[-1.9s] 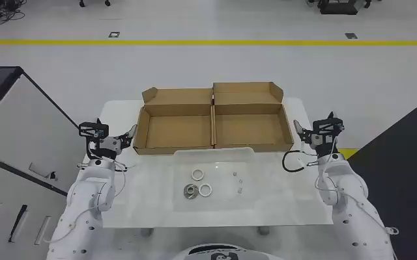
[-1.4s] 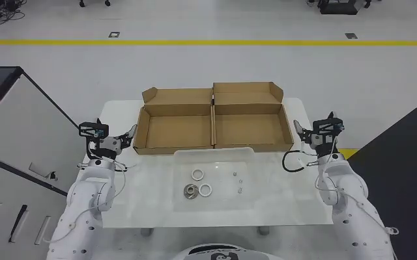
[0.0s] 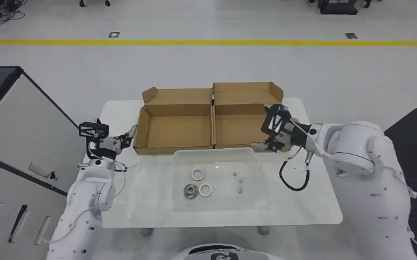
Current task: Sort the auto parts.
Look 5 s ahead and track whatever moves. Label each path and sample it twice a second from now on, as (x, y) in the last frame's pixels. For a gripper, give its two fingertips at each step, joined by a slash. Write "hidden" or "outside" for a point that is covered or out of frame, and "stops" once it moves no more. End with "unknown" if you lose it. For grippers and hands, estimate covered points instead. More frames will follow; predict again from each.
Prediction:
robot's right gripper: (249, 148)/(267, 107) (234, 158)/(242, 115) (236, 171)/(234, 130) (237, 184)/(231, 144) (240, 194)/(231, 155) (240, 194)/(233, 155) (242, 197)/(235, 159) (242, 202)/(235, 165) (237, 198)/(234, 179) (239, 198)/(237, 180) (241, 196)/(239, 181)

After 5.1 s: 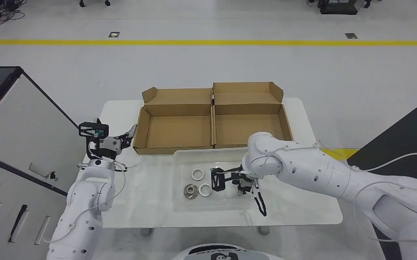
silver hex bolt: hidden hidden (239, 191) (231, 185) (225, 179) (221, 172) (217, 166) (214, 164) (217, 166) (226, 167) (236, 168)
robot's right gripper: (241, 195)/(239, 181) (239, 195)/(238, 182) (239, 189)/(239, 189) (238, 184)/(238, 184) (227, 179)/(227, 179) (219, 168)/(219, 168) (223, 160)/(223, 160) (215, 160)/(215, 159) (215, 159)/(215, 159) (214, 152)/(213, 151) (234, 154)/(234, 154)

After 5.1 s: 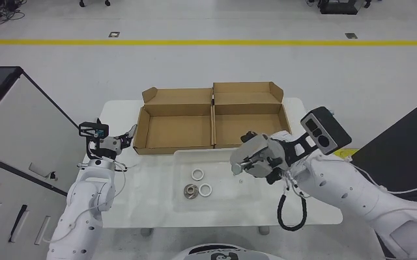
silver hex bolt: (238, 168) (259, 172) (308, 192) (336, 208) (341, 217) (344, 214) (345, 192) (325, 177) (238, 177) (291, 162) (291, 162)
robot's right gripper: (241, 158)/(241, 157) (269, 159)/(269, 158) (308, 174)/(308, 173) (331, 180)/(330, 178) (397, 181)/(396, 179) (295, 194)/(295, 193) (318, 172)/(317, 171) (310, 153)/(309, 152) (241, 164)/(240, 163) (290, 148)/(289, 147) (291, 148)/(290, 147)

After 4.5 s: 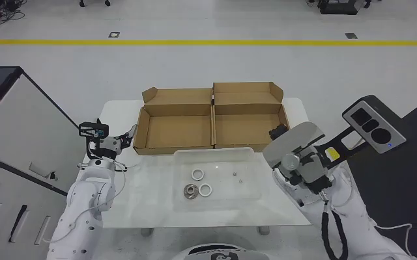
silver hex bolt: (291, 162) (291, 162) (291, 162) (270, 133) (266, 107) (268, 112) (270, 117) (271, 120) (270, 122) (269, 124) (267, 127)
robot's right gripper: (290, 148)/(289, 147) (291, 148)/(290, 147) (291, 148)/(290, 147) (260, 119)/(260, 119) (259, 102)/(259, 102) (257, 103)/(257, 103) (268, 114)/(268, 114) (272, 119)/(272, 118) (274, 115)/(274, 114) (272, 120)/(273, 119) (268, 125)/(268, 125)

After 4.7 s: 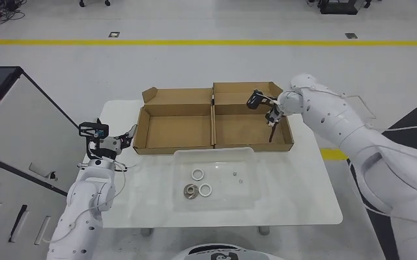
silver hex bolt: (269, 125) (266, 129) (262, 132) (257, 134) hidden hidden hidden hidden hidden hidden hidden
robot's right gripper: (270, 122)/(270, 122) (266, 128)/(267, 128) (266, 131)/(266, 130) (257, 136)/(272, 114) (248, 131)/(255, 103) (240, 136)/(241, 104) (241, 153)/(240, 116) (241, 173)/(235, 134) (239, 176)/(233, 136) (230, 191)/(221, 152) (228, 189)/(224, 155)

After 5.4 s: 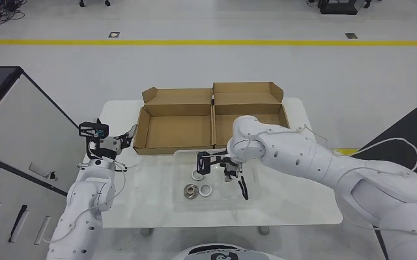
small silver fastener: hidden hidden hidden hidden hidden hidden hidden hidden (220, 152) (212, 148) (210, 145)
robot's right gripper: (228, 182)/(227, 163) (231, 177)/(232, 160) (232, 176)/(232, 163) (233, 176)/(233, 165) (234, 177)/(234, 167) (235, 172)/(235, 171) (228, 166)/(228, 166) (220, 161)/(220, 161) (220, 150)/(220, 149) (208, 142)/(208, 141) (209, 142)/(209, 141)

